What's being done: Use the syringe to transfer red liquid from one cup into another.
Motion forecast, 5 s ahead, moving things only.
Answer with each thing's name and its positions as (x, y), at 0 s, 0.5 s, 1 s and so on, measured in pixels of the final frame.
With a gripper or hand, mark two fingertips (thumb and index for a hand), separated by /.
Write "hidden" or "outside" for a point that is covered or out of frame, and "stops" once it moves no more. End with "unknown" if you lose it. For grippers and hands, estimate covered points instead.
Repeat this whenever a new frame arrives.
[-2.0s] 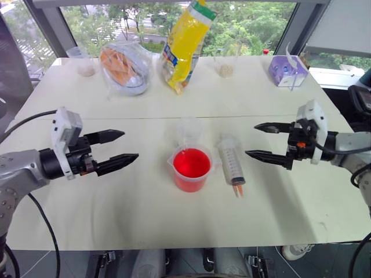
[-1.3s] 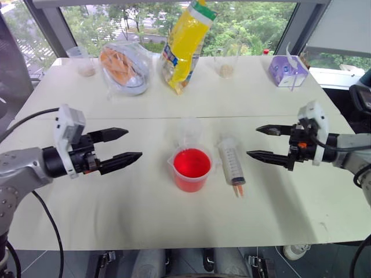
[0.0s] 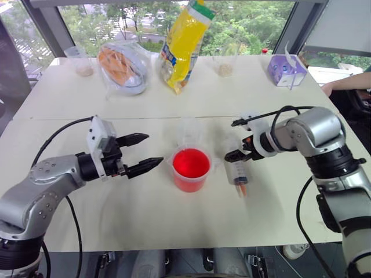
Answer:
large clear syringe: (235, 160) (249, 159) (246, 116) (217, 92) (188, 134) (185, 141) (185, 142) (184, 145) (187, 140) (188, 135) (189, 134)
left gripper: (150, 136)/(164, 158) (149, 133)/(164, 155) (143, 122)/(156, 144) (143, 106)/(152, 128) (154, 100)/(160, 125) (174, 108)/(176, 140) (179, 111)/(177, 147) (185, 123)/(186, 128) (189, 115)/(189, 120) (191, 108)/(191, 113) (191, 104)/(192, 111)
right gripper: (227, 155)/(224, 159) (237, 156)/(232, 159) (238, 111)/(229, 114) (214, 81)/(198, 91) (186, 122)/(171, 137) (183, 130)/(169, 145) (183, 130)/(170, 145) (183, 135)/(168, 151) (185, 130)/(171, 146) (187, 127)/(172, 142) (188, 127)/(173, 142)
human hand: (328, 97)/(322, 96) (326, 96)/(321, 94) (322, 94)/(317, 92) (321, 93)/(316, 92) stops

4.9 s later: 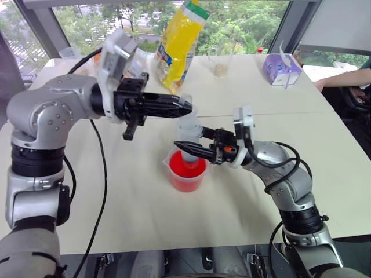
large clear syringe: (189, 134) (188, 133) (188, 115) (188, 81) (184, 84) (182, 90) (180, 95) (181, 99) (181, 102) (182, 101) (187, 84)
left gripper: (192, 105)/(192, 110) (187, 97)/(188, 116) (159, 84)/(164, 108) (142, 72)/(149, 99) (148, 68)/(156, 91) (167, 60)/(173, 74) (180, 60)/(182, 63) (180, 66)/(182, 69) (180, 72)/(182, 76) (179, 75)/(182, 82) (166, 77)/(178, 98)
right gripper: (188, 127)/(173, 142) (187, 127)/(173, 142) (188, 113)/(172, 128) (187, 80)/(171, 93) (183, 79)/(169, 89) (181, 85)/(167, 96) (180, 89)/(166, 100) (180, 91)/(167, 102) (180, 93)/(167, 104) (181, 91)/(168, 101) (186, 75)/(172, 86)

